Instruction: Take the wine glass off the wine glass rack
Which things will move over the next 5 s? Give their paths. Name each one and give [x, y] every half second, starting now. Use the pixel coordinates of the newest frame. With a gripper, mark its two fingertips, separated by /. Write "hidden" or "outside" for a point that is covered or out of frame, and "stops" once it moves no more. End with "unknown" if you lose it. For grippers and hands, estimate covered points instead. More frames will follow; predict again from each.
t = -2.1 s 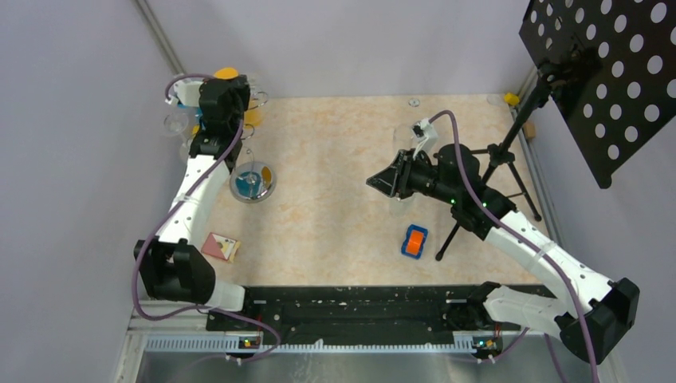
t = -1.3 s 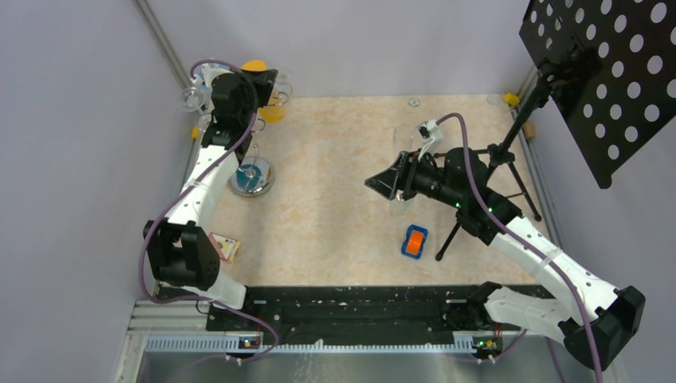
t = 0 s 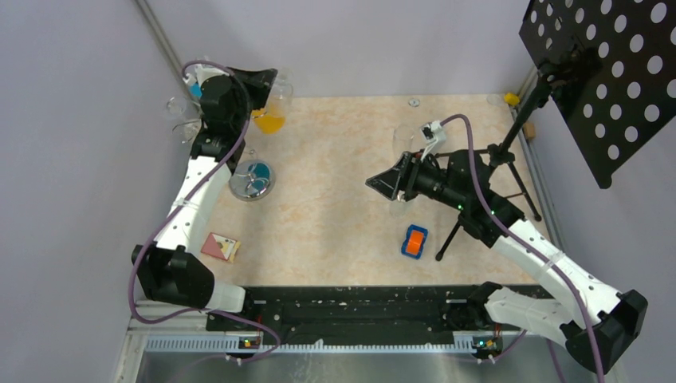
clear patterned goblet: [280, 94] [301, 99] [329, 108] [342, 121] [341, 124] [339, 124] [347, 147] [359, 167] [362, 165] stops
robot's left gripper: [274, 71]/[274, 71] [287, 76]/[287, 76] [309, 84]/[309, 83] [315, 97]/[315, 96] [312, 103]/[308, 99] [289, 127]/[296, 122] [239, 141]/[265, 145] [239, 145]/[267, 150] [236, 150]/[265, 154] [234, 153]/[263, 156] [236, 150]/[266, 151]
robot's right gripper: [368, 179]/[380, 176] [373, 173]/[385, 171] [354, 148]/[359, 144] [356, 141]/[352, 133] [357, 139]/[356, 138] [346, 134]/[346, 133] [340, 157]/[341, 156] [351, 183]/[352, 182] [356, 171]/[358, 171] [353, 164]/[361, 161] [342, 163]/[360, 157]

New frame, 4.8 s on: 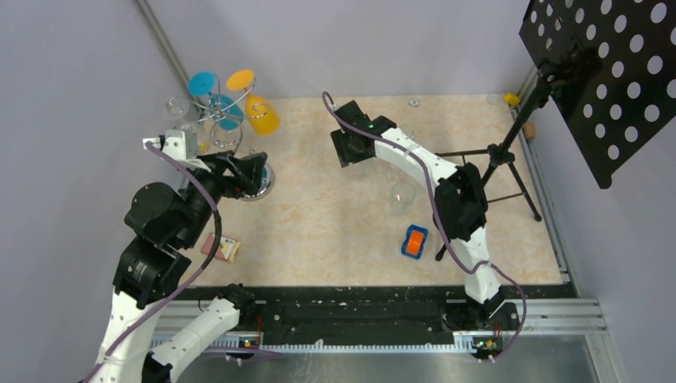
robot's left gripper: [236, 151]/[265, 153] [238, 142]/[267, 141] [217, 103]/[249, 94] [190, 90]/[209, 74] [168, 103]/[179, 84] [148, 130]/[162, 108] [151, 132]/[163, 110] [159, 131]/[171, 111] [161, 114]/[163, 109] [160, 110]/[161, 108] [162, 109]/[162, 108]
robot's right gripper: [346, 163]/[361, 157] [339, 149]/[357, 144] [344, 158]/[360, 153] [348, 158]/[363, 154] [352, 172]/[365, 168] [362, 181]/[376, 176] stops

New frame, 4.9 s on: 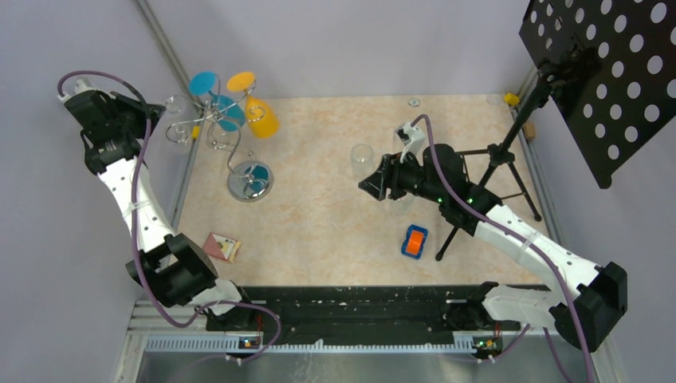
clear long-stemmed wine glass: [179, 125] [180, 125] [178, 123] [175, 117] [180, 117] [182, 121] [174, 132] [197, 120] [220, 107] [246, 97] [309, 143]
robot's left gripper: [161, 109]/[162, 108] [162, 106]/[162, 106] [160, 101]/[160, 100] [155, 95]/[155, 95] [166, 90]/[166, 90] [170, 96]/[170, 96] [155, 112]/[155, 112] [133, 120]/[133, 120] [155, 91]/[155, 91] [218, 79]/[218, 79] [280, 113]/[280, 113]
robot's right gripper: [360, 183]/[373, 178] [359, 181]/[372, 176] [359, 181]/[372, 176] [359, 181]/[372, 176] [357, 181]/[370, 175] [357, 181]/[370, 175] [360, 179]/[373, 173] [360, 179]/[372, 174] [358, 179]/[370, 172] [364, 171]/[373, 158] [346, 167]/[352, 143]

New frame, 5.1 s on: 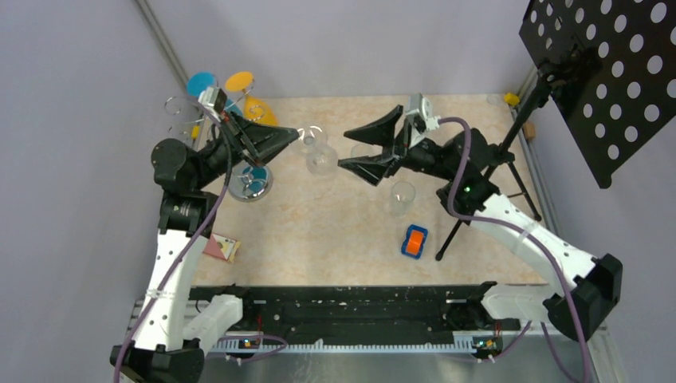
clear long-stemmed wine glass: [319, 151] [325, 165] [328, 169] [347, 143] [348, 128] [337, 129] [338, 129] [326, 129] [325, 127] [314, 107] [317, 129]
robot's left gripper: [295, 129]/[295, 129] [308, 144]/[308, 144] [308, 147]/[303, 139] [304, 165]/[298, 154] [313, 171]/[304, 161] [312, 161]/[304, 149] [319, 146]/[311, 136] [306, 137]/[306, 137] [306, 131]/[306, 131] [304, 116]/[304, 116] [317, 136]/[318, 136]
robot's right gripper: [339, 161]/[344, 135] [322, 179]/[319, 160] [319, 162]/[319, 160] [350, 122]/[350, 121] [354, 105]/[354, 104] [350, 104]/[350, 104] [352, 105]/[352, 104] [343, 112]/[343, 111] [341, 122]/[337, 116] [353, 141]/[351, 131] [369, 158]/[374, 141]

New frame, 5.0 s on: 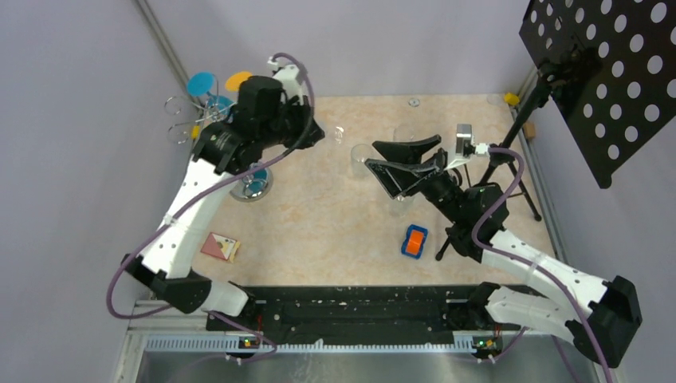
clear long-stemmed wine glass: [317, 131] [326, 150] [328, 154] [331, 158] stops
robot's left gripper: [321, 135]/[322, 135] [335, 149]/[336, 150] [336, 148]/[336, 148] [339, 153]/[340, 153] [332, 152]/[343, 154] [326, 137]/[344, 141] [260, 78]/[284, 77] [230, 87]/[235, 81] stops
robot's right gripper: [368, 159]/[374, 142] [380, 179]/[389, 160] [380, 183]/[390, 165] [380, 184]/[390, 166] [380, 184]/[389, 167] [380, 180]/[391, 167] [381, 179]/[391, 168] [380, 178]/[390, 168] [378, 178]/[388, 169] [380, 179]/[390, 171] [384, 179]/[394, 170]

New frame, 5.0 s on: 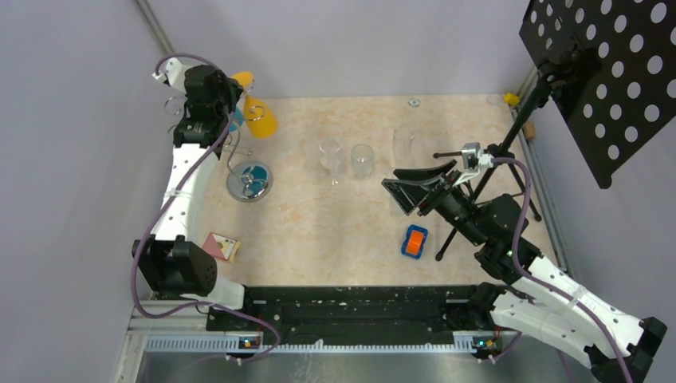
orange wine glass: [253, 107] [252, 104] [249, 100] [248, 103] [240, 98] [233, 96] [251, 85] [274, 86] [301, 96] [328, 111] [326, 129]
robot's left gripper: [228, 91]/[234, 82] [235, 79]/[235, 79] [238, 77]/[238, 77] [232, 82]/[232, 82] [218, 80]/[218, 80] [212, 77]/[212, 77] [233, 61]/[233, 61] [240, 59]/[240, 59] [268, 51]/[268, 51] [292, 93]/[292, 93] [290, 112]/[290, 112]
robot's right gripper: [384, 179]/[394, 170] [384, 179]/[394, 170] [389, 179]/[399, 170] [389, 179]/[399, 170] [388, 179]/[399, 170] [388, 179]/[399, 170] [390, 179]/[400, 170] [388, 179]/[400, 170] [386, 178]/[399, 168] [382, 167]/[389, 162] [373, 160]/[376, 155]

